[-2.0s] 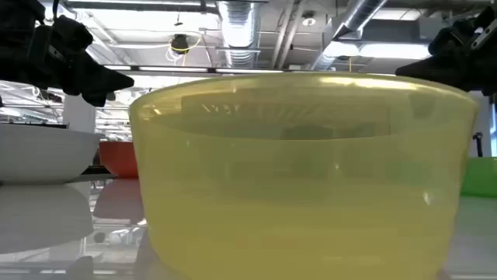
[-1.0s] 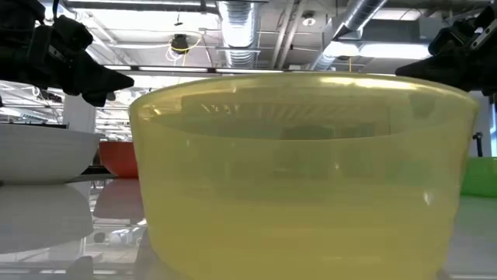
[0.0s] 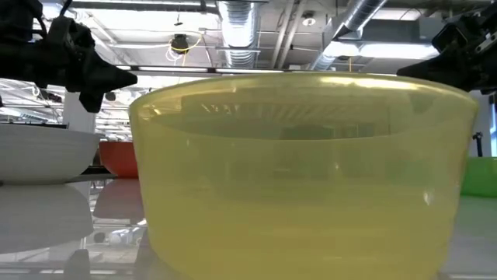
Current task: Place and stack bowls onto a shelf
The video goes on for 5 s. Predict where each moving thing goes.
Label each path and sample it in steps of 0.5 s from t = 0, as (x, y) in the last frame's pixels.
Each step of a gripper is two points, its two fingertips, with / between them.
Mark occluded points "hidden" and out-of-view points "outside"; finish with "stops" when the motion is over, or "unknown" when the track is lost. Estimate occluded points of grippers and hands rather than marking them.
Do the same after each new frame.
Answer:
red bowl: (132, 159) (132, 159) (132, 159) (132, 159) (132, 159) (134, 140) (139, 100) (175, 20) (214, 37) (232, 61) (233, 76)
robot's left gripper: (136, 81)/(136, 81) (137, 87)/(137, 86) (118, 94)/(132, 94) (109, 128)/(123, 130) (106, 153)/(114, 155) (114, 148)/(115, 148) (126, 94)/(126, 94) (163, 35)/(163, 35) (201, 50)/(201, 49) (218, 70)/(218, 70) (218, 91)/(219, 91)
robot's right gripper: (398, 74)/(397, 75) (392, 53)/(389, 57) (375, 88)/(376, 99) (373, 98)/(375, 109) (374, 103)/(377, 114) (374, 101)/(375, 110) (373, 88)/(373, 96) (372, 101)/(374, 109) (372, 103)/(374, 110) (374, 109)/(376, 116) (376, 117)/(379, 124)

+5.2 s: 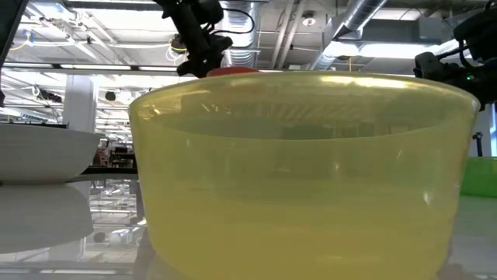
robot's left gripper: (216, 89)/(221, 87) (192, 58)/(200, 54) (135, 92)/(141, 85) (143, 103)/(145, 97) (147, 114)/(151, 110) (144, 115)/(146, 112) (147, 112)/(149, 110) (150, 110)/(154, 107) (152, 110)/(155, 106) (153, 114)/(157, 111) (157, 108)/(161, 103)
robot's right gripper: (376, 117)/(379, 124) (376, 114)/(378, 121) (380, 67)/(377, 77) (338, 65)/(338, 74) (281, 86)/(288, 98) (253, 116)/(264, 126) (262, 151)/(271, 155) (265, 149)/(266, 150) (264, 143)/(265, 143) (263, 133)/(263, 133) (268, 94)/(268, 94)

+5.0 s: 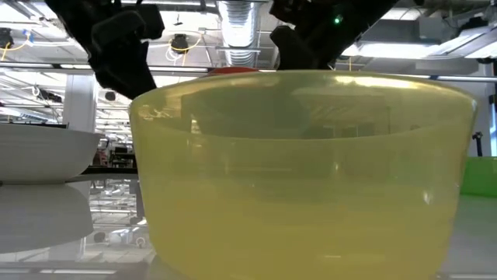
blue bowl: (250, 128) (248, 126) (241, 114) (238, 73) (239, 55) (238, 37) (234, 24) (232, 21) (230, 22) (227, 27) (233, 34)
robot's left gripper: (157, 108)/(161, 103) (166, 96)/(171, 90) (173, 90)/(177, 82) (187, 51)/(191, 43) (195, 15)/(201, 9) (195, 6)/(204, 1) (202, 13)/(209, 13) (205, 18)/(205, 18) (208, 10)/(208, 10) (214, 22)/(214, 22) (217, 26)/(217, 26)
robot's right gripper: (268, 94)/(268, 94) (268, 92)/(268, 92) (260, 79)/(261, 79) (260, 46)/(261, 45) (269, 29)/(270, 28) (266, 16)/(267, 15) (264, 6)/(265, 5) (259, 5)/(265, 2) outside outside (325, 14)/(339, 16)

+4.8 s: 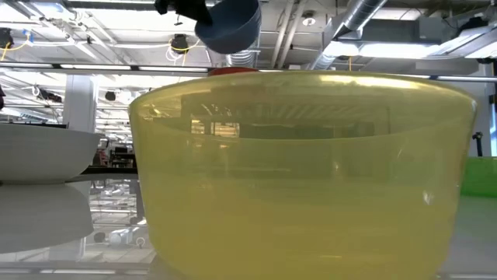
blue bowl: (228, 25) (240, 47) (241, 61) (237, 70) (237, 77) (238, 76) stops
robot's left gripper: (212, 24)/(212, 24) (226, 48)/(226, 48) (227, 66)/(227, 66) (223, 73)/(223, 72) (216, 69)/(224, 66) (220, 72)/(228, 70) (223, 70)/(231, 68) (200, 57)/(206, 54) (124, 83)/(129, 81) (77, 121)/(79, 122) (58, 137)/(58, 140)
robot's right gripper: outside (313, 42)/(322, 47) (316, 42)/(320, 55) (322, 56)/(326, 68) (321, 54)/(325, 67) (321, 55)/(325, 67) (321, 59)/(325, 70) (324, 62)/(327, 73) (326, 69)/(329, 83) (308, 84)/(313, 96) (294, 85)/(299, 97)

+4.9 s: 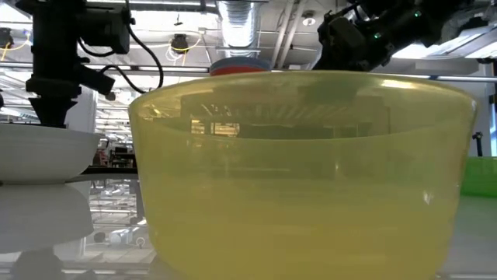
white bowl: (37, 152) (43, 150) (76, 142) (118, 153) (163, 143) (208, 133) (239, 95) (239, 28) (243, 26) (243, 56) (242, 66)
robot's left gripper: (57, 137)/(56, 140) (62, 141)/(62, 141) (72, 152)/(72, 152) (135, 120)/(135, 120) (183, 117)/(183, 117) (206, 102)/(206, 102) (191, 61)/(191, 61) (149, 66)/(148, 61) (141, 75)/(139, 67) (146, 78)/(145, 71) (145, 78)/(145, 71)
robot's right gripper: (296, 89)/(301, 101) (292, 71)/(296, 84) (300, 59)/(303, 73) (286, 38)/(285, 58) (246, 90)/(257, 100) (249, 131)/(257, 136) (255, 105)/(255, 105) (241, 15)/(241, 16) (265, 42)/(265, 42) (260, 72)/(261, 73) (258, 66)/(262, 71)

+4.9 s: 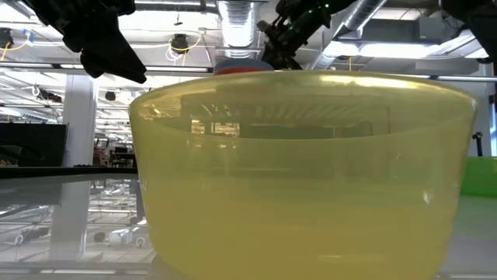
teal bowl: hidden hidden hidden hidden hidden hidden hidden hidden hidden (39, 101) (113, 38)
robot's left gripper: (146, 78)/(145, 71) (145, 79)/(144, 72) (144, 81)/(144, 74) (142, 84)/(142, 78) (146, 84)/(146, 79) (143, 86)/(143, 81) outside outside outside (85, 88)/(85, 88) (134, 47)/(134, 47)
robot's right gripper: (258, 70)/(260, 74) (253, 44)/(258, 52) (235, 62)/(238, 66) (236, 37)/(238, 41) (224, 52)/(226, 55) (231, 61)/(233, 65) (259, 12)/(260, 17) (270, 19)/(269, 25) (281, 69)/(282, 74) (281, 68)/(283, 77) (308, 40)/(311, 52)

